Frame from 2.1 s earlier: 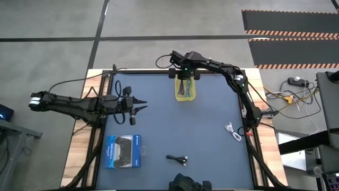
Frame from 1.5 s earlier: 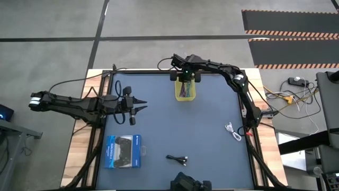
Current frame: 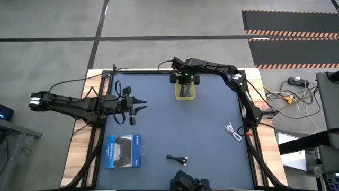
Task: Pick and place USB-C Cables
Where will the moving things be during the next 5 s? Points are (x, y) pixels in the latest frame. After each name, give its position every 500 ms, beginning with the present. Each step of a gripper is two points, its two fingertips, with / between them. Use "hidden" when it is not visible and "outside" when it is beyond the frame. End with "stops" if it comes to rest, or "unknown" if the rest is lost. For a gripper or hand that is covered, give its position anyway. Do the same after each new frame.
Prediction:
robot's left gripper: (147, 102)/(147, 105) (147, 102)/(148, 105) (147, 100)/(148, 103) (156, 102)/(156, 104) (163, 111)/(163, 113) (163, 118)/(163, 120) (163, 117)/(163, 119) (162, 106)/(162, 109) (159, 104)/(159, 107) stops
robot's right gripper: (178, 82)/(180, 82) (177, 81)/(180, 81) (183, 77)/(186, 76) (187, 95)/(189, 93) (188, 120)/(189, 118) (190, 127)/(190, 125) (190, 127)/(190, 125) (190, 126)/(190, 125) (206, 127)/(207, 126) (224, 132)/(227, 130) (226, 136)/(231, 133)

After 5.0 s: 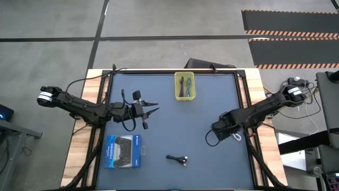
white coiled cable: (233, 132) (233, 132) (230, 131) (223, 129) (202, 119) (186, 117) stops
robot's left gripper: (159, 105)/(159, 107) (159, 105)/(159, 107) (159, 105)/(159, 107) (159, 105)/(159, 107) (159, 105)/(159, 108) (159, 106)/(160, 109) (168, 115)/(168, 118) (176, 116)/(177, 121) (182, 117)/(182, 124) (185, 118)/(186, 124) (185, 120)/(186, 122)
robot's right gripper: (226, 136)/(231, 133) (227, 136)/(231, 133) (225, 136)/(226, 135) (220, 131)/(221, 130) (197, 123)/(198, 122) (183, 119)/(184, 118) (184, 117)/(184, 116) stops

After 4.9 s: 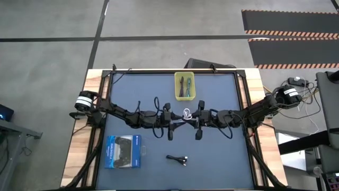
white coiled cable: (187, 116) (187, 116) (187, 116) (186, 116) (187, 118) (190, 113) (192, 103) (185, 93) (186, 91) (186, 89) (187, 87)
robot's left gripper: (185, 119)/(186, 122) (186, 121)/(186, 122) (186, 121)/(186, 122) (184, 120)/(184, 126) (172, 115)/(173, 123) (161, 98)/(164, 106) (153, 92)/(156, 100) (149, 93)/(152, 100) (149, 116)/(148, 122) (141, 115)/(141, 116) (136, 112)/(136, 113)
robot's right gripper: (184, 117)/(184, 115) (184, 118)/(184, 113) (184, 116)/(184, 115) (184, 117)/(184, 116) (185, 120)/(185, 119) (187, 115)/(187, 115) (191, 104)/(191, 104) (181, 94)/(182, 94) (182, 89)/(182, 89) (181, 88)/(181, 88) (183, 84)/(183, 84)

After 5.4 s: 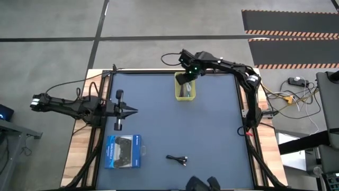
robot's left gripper: (138, 110)/(138, 111) (138, 109)/(138, 109) (138, 109)/(138, 109) (138, 109)/(138, 109) (138, 109)/(138, 109) (138, 109)/(138, 109) (139, 109)/(139, 110) (139, 109)/(139, 110) (147, 111)/(147, 111) (161, 121)/(161, 122) (170, 126)/(170, 126)
robot's right gripper: (184, 80)/(185, 79) (183, 81)/(184, 81) (182, 82)/(182, 81) (181, 82)/(182, 81) (182, 80)/(185, 78) (181, 84)/(183, 82) (174, 101)/(176, 98) (169, 113)/(170, 110) (174, 134)/(174, 132) (180, 126)/(180, 124) (192, 115)/(192, 113)

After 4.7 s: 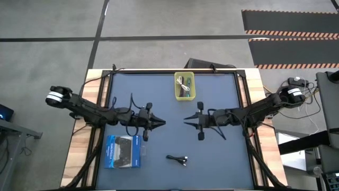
robot's left gripper: (166, 123)/(166, 123) (175, 127)/(175, 128) (186, 132)/(186, 133) (186, 134)/(186, 135) (184, 138)/(184, 139) (183, 139)/(183, 139) (183, 142)/(183, 143) (184, 145)/(184, 145) (189, 151)/(189, 152) (182, 159)/(182, 160) (178, 159)/(178, 163)
robot's right gripper: (184, 121)/(184, 118) (198, 113)/(198, 110) (208, 109)/(209, 107) (209, 104)/(210, 102) (212, 99)/(213, 97) (212, 99)/(213, 97) (215, 104)/(216, 102) (221, 103)/(221, 101) (223, 103)/(224, 100) stops

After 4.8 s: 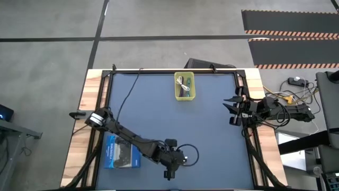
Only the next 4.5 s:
black coiled cable: (177, 160) (177, 160) (180, 153) (184, 146) (188, 140) (185, 105) (183, 83) (182, 78) stops
robot's left gripper: (179, 161)/(179, 162) (178, 157)/(177, 164) (176, 156)/(176, 163) (177, 157)/(177, 158) (186, 141)/(186, 142) (188, 110)/(189, 110) (180, 78)/(181, 79) stops

